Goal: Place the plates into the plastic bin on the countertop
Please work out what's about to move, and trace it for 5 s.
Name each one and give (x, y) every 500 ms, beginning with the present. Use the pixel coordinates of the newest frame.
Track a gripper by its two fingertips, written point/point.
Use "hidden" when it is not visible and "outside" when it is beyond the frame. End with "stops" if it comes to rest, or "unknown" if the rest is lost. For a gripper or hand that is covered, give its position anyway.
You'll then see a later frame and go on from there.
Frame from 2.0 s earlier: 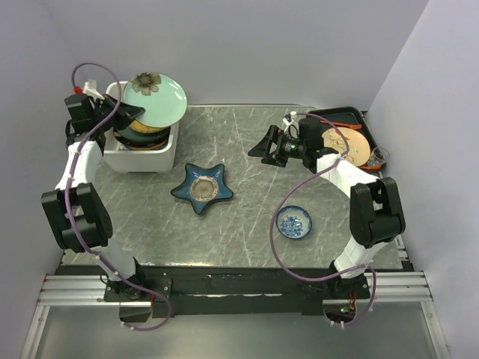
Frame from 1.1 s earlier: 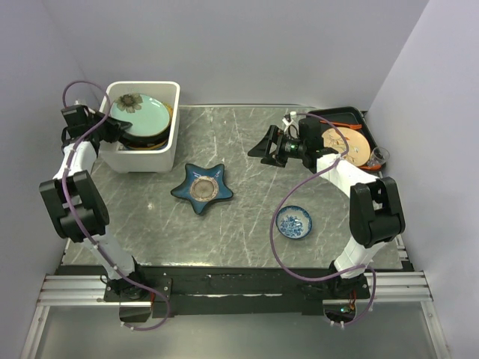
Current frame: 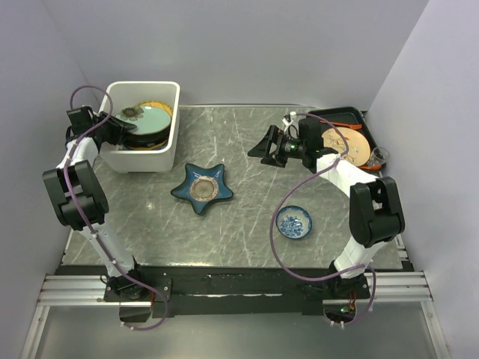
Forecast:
blue star-shaped dish: (203, 188) (203, 188) (203, 188) (203, 188) (203, 188) (203, 186) (210, 177) (228, 171) (233, 157) stops
robot's left gripper: (133, 132)/(135, 126) (119, 129)/(128, 111) (110, 114)/(122, 96) (144, 115)/(159, 102) (164, 127)/(178, 116) (168, 130)/(184, 119) (173, 136)/(187, 126) (184, 143)/(198, 134) (200, 152)/(215, 144) (211, 154)/(220, 150) (213, 152)/(216, 151)
robot's right gripper: (249, 153)/(261, 161) (249, 153)/(261, 160) (240, 156)/(253, 162) (224, 176)/(240, 179) (223, 187)/(235, 189) (224, 190)/(227, 190) (230, 188)/(230, 188) (248, 183)/(248, 183) (254, 167)/(254, 167) (255, 165)/(255, 165) (251, 162)/(259, 162)

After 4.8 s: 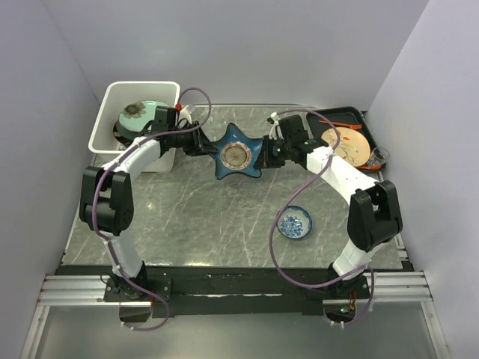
blue star-shaped dish: (236, 153) (232, 162) (230, 164) (231, 150) (223, 141) (201, 131) (180, 121) (164, 111) (151, 106) (142, 106) (139, 110)
robot's left gripper: (214, 152)/(217, 150) (211, 156)/(215, 154) (211, 155)/(214, 153) (211, 140)/(215, 138) (201, 129)/(205, 128) (178, 118)/(181, 116) (156, 111)/(159, 108) (139, 104)/(141, 101) (123, 101)/(125, 97) (114, 103)/(116, 99) (115, 115)/(116, 111)
robot's right gripper: (256, 166)/(256, 166) (247, 151)/(264, 153) (251, 152)/(269, 155) (254, 153)/(272, 156) (255, 153)/(272, 157) (254, 154)/(272, 158) (254, 155)/(271, 158) stops

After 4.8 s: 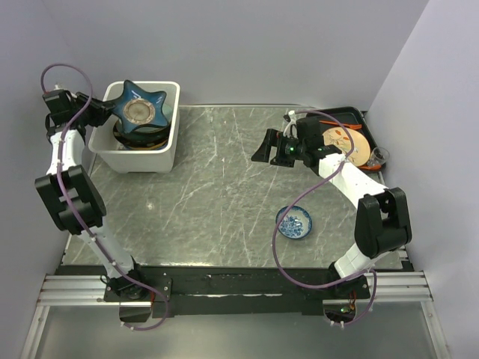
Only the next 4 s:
robot's left gripper: (113, 109)/(114, 104) (115, 116)/(116, 111) (119, 127)/(121, 122) (115, 127)/(120, 111) (98, 112)/(108, 92) (114, 103)/(129, 88) (159, 101)/(180, 94) (189, 125)/(212, 123) (189, 155)/(212, 154)
robot's right gripper: (253, 158)/(270, 162) (253, 159)/(270, 162) (253, 159)/(270, 163) (253, 160)/(270, 163) (253, 160)/(270, 163) (255, 161)/(273, 164) (269, 158)/(291, 161) (282, 160)/(306, 162) (288, 168)/(313, 171)

